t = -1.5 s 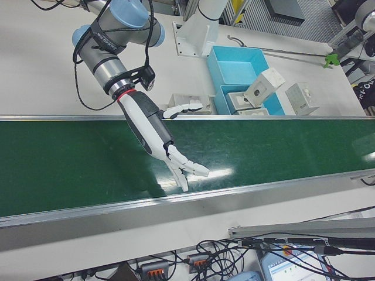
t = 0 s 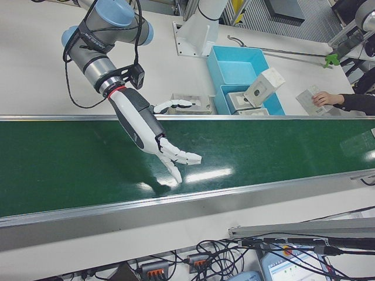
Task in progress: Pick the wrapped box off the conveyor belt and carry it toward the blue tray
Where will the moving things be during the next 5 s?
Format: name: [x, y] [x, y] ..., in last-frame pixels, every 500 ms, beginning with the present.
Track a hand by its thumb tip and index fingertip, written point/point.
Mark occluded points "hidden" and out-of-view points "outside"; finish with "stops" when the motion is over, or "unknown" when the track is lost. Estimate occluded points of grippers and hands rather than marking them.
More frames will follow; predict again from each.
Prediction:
wrapped white box: [374, 132] [373, 133] [372, 134] [371, 134] [369, 134] [367, 133] [365, 133] [363, 132] [360, 132] [358, 131] [355, 131]
human hand: [313, 95]/[312, 98] outside outside outside outside [364, 111]/[362, 114] outside outside outside outside outside

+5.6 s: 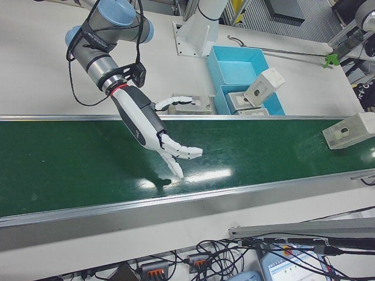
wrapped white box: [351, 131] [347, 131] [343, 131] [337, 131] [332, 131] [327, 131] [321, 131] [315, 132] [309, 132] [303, 132] [296, 132]
white five-fingered robot hand: [192, 100]/[203, 150] [194, 100]/[204, 149] [193, 99]/[203, 148] [190, 98]/[198, 149] [187, 96]/[192, 151] [187, 91]/[194, 151] [191, 90]/[200, 151] [197, 93]/[208, 149] [204, 96]/[215, 148] [206, 98]/[218, 149] [208, 100]/[220, 151]

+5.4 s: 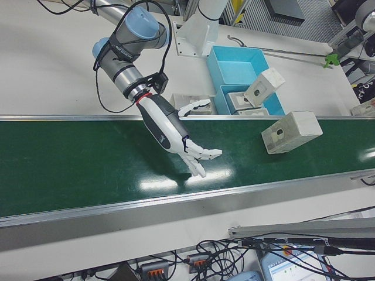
wrapped white box: [292, 132] [284, 132] [277, 132] [269, 132] [262, 133] [255, 133] [246, 133] [238, 133] [230, 132] [233, 127] [240, 111]
second wrapped white box: [366, 109] [366, 110] [367, 111] [367, 111] hidden hidden hidden [360, 112] [352, 110] [362, 110] [368, 111]
white five-fingered robot hand: [210, 101]/[222, 152] [210, 103]/[221, 152] [209, 105]/[220, 153] [206, 112]/[217, 150] [198, 126]/[210, 142] [197, 127]/[209, 143] [202, 116]/[213, 150] [207, 109]/[218, 155] [214, 110]/[226, 154] [223, 109]/[240, 145] [231, 95]/[251, 126]

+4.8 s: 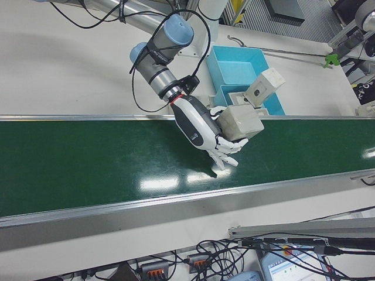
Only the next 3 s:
wrapped white box: [236, 124] [245, 96] [254, 81] [262, 78] [259, 84] [253, 94] [247, 104]
white five-fingered robot hand: [229, 108]/[248, 139] [235, 79]/[254, 111] [244, 65]/[261, 96] [256, 62]/[269, 91] [263, 59]/[278, 90] [268, 57]/[286, 90] [273, 54]/[295, 91]

